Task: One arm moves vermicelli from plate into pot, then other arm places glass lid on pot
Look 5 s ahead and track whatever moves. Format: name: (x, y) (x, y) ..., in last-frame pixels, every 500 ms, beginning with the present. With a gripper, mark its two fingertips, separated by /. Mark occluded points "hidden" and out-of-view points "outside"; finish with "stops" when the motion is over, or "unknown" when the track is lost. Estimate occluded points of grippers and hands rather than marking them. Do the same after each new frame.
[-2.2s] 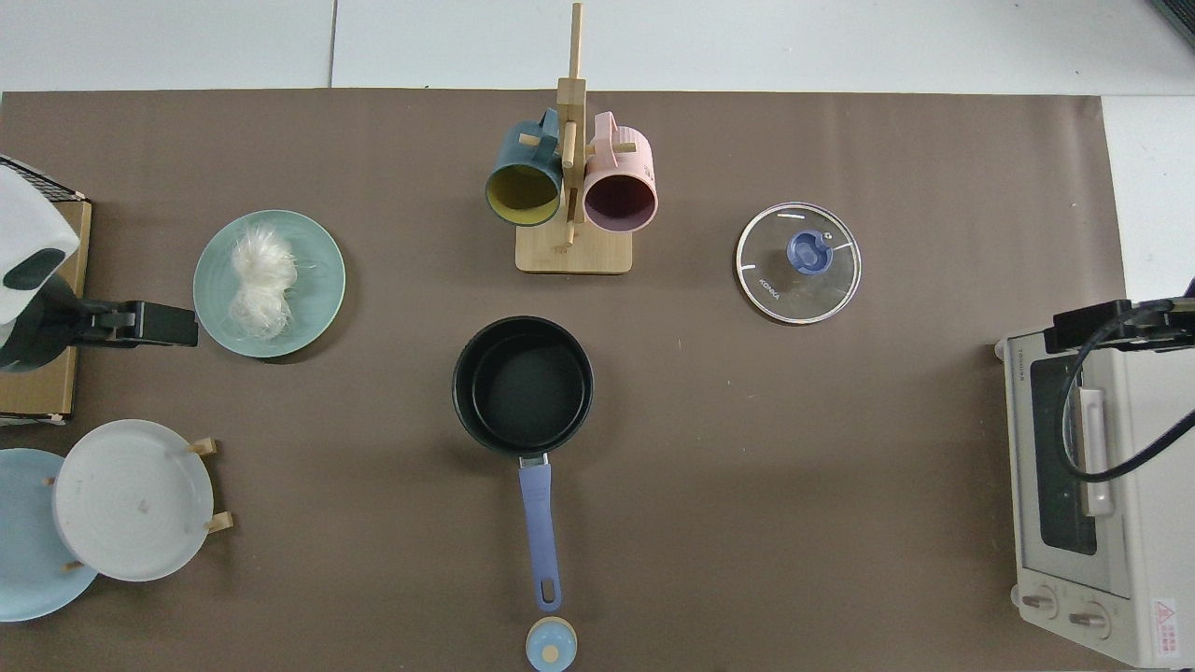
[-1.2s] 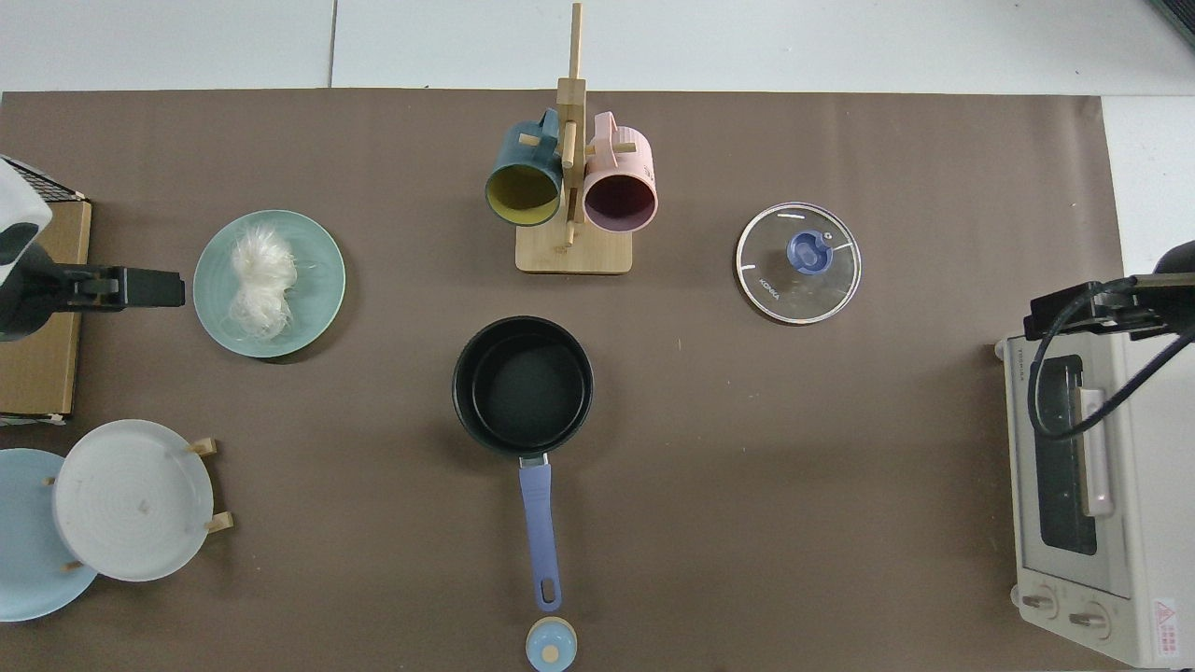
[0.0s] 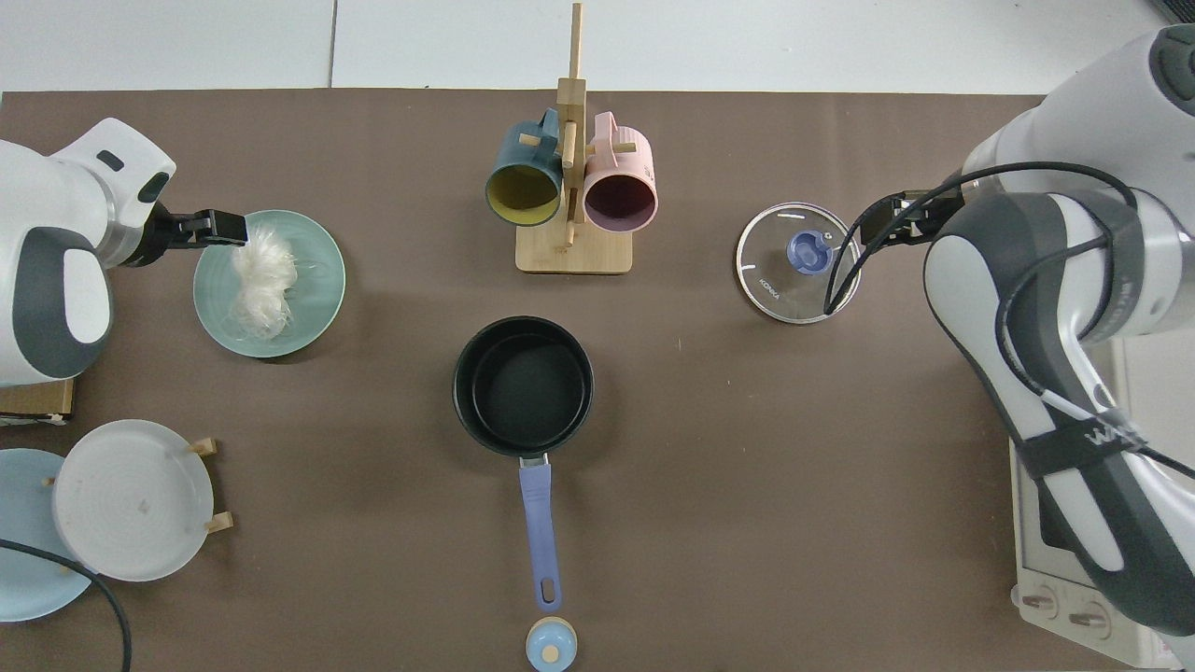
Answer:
white vermicelli bundle: (263, 282) (263, 282) (265, 282) (265, 282) (270, 305) (386, 361) (466, 373) (503, 375) (517, 386) stops
glass lid with blue knob: (797, 263) (797, 263) (797, 263) (797, 263) (797, 263) (797, 263) (798, 259) (811, 245) (838, 258) (854, 330) (796, 394)
robot's left gripper: (234, 237)/(158, 246) (288, 248)/(221, 259) (298, 267)/(234, 278) (287, 252)/(252, 260) (301, 280)/(258, 288) (434, 352)/(391, 357) (495, 351)/(458, 355) (523, 346)/(490, 349) (539, 362)/(507, 364) (544, 362)/(497, 366) (463, 300)/(384, 312)
robot's right gripper: (953, 243)/(873, 243) (904, 222)/(829, 222) (865, 226)/(797, 224) (842, 237)/(778, 233) (832, 255)/(769, 252) (831, 256)/(769, 253) (817, 253)/(778, 252) (823, 233)/(793, 232) (859, 244)/(824, 243) (875, 321)/(838, 321) (829, 387)/(791, 384)

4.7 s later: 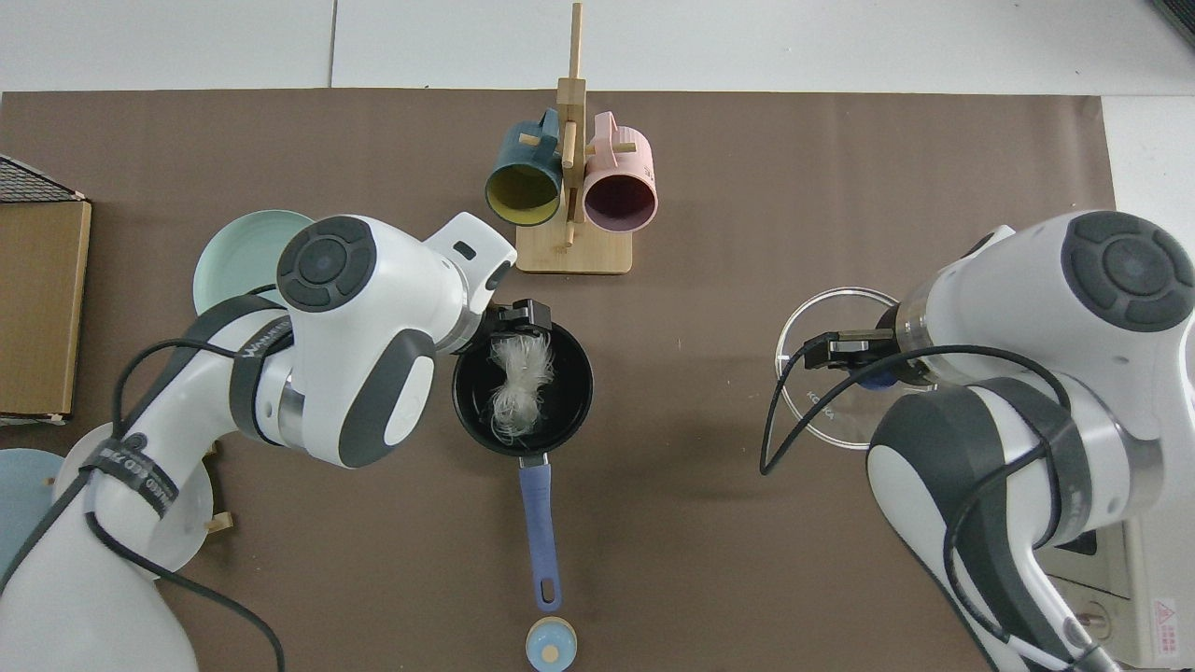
glass lid with blue knob: (857, 368) (756, 411) (654, 437) hidden hidden hidden hidden hidden (523, 381) stops
robot's left gripper: (534, 330)/(466, 339) (397, 297)/(312, 308) (215, 329)/(118, 330) (178, 333)/(81, 335) (173, 359)/(74, 359) stops
robot's right gripper: (876, 359)/(838, 358) (776, 405)/(738, 400) (668, 434)/(631, 423) (568, 408)/(534, 394) (541, 373)/(510, 359) (541, 360)/(511, 345) (538, 367)/(508, 353) (539, 371)/(509, 357) stops

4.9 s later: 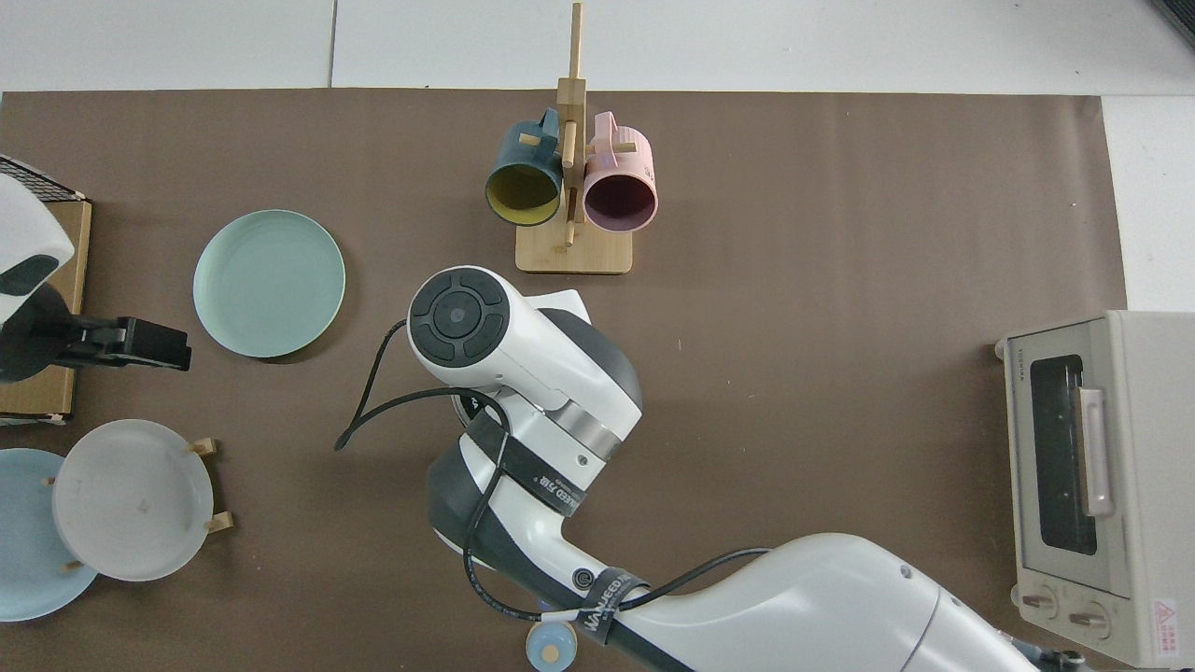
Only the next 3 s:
robot's right gripper: (538, 379)/(509, 364) (540, 387)/(511, 373) (541, 388)/(512, 372) (564, 368)/(498, 330) (617, 338)/(536, 301) (824, 326)/(734, 312) (1050, 316)/(952, 312)

